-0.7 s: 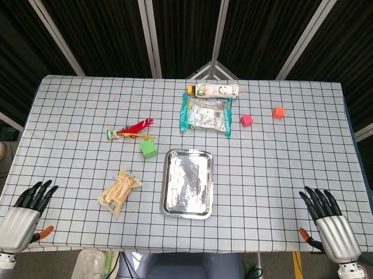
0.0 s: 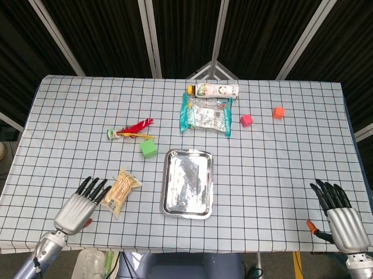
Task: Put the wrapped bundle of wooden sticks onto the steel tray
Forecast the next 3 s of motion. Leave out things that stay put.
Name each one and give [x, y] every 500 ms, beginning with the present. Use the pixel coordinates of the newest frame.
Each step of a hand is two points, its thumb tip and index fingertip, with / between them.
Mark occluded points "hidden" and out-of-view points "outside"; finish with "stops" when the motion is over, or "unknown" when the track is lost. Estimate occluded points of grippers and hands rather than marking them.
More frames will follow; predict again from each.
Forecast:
wrapped bundle of wooden sticks: [119, 192] [120, 192] [122, 191] [129, 188] [160, 180] [191, 179] [194, 179]
left robot hand: [91, 220]/[110, 187] [115, 207]/[137, 182] [117, 204]/[138, 180] [124, 203]/[146, 177] [154, 197]/[177, 170] [183, 196]/[208, 169] [183, 197]/[210, 169]
right robot hand: [308, 221]/[311, 184] [321, 216]/[327, 179] [325, 215]/[333, 177] [326, 214]/[334, 176] [326, 212]/[335, 174] [325, 211]/[334, 173] [324, 211]/[332, 173]

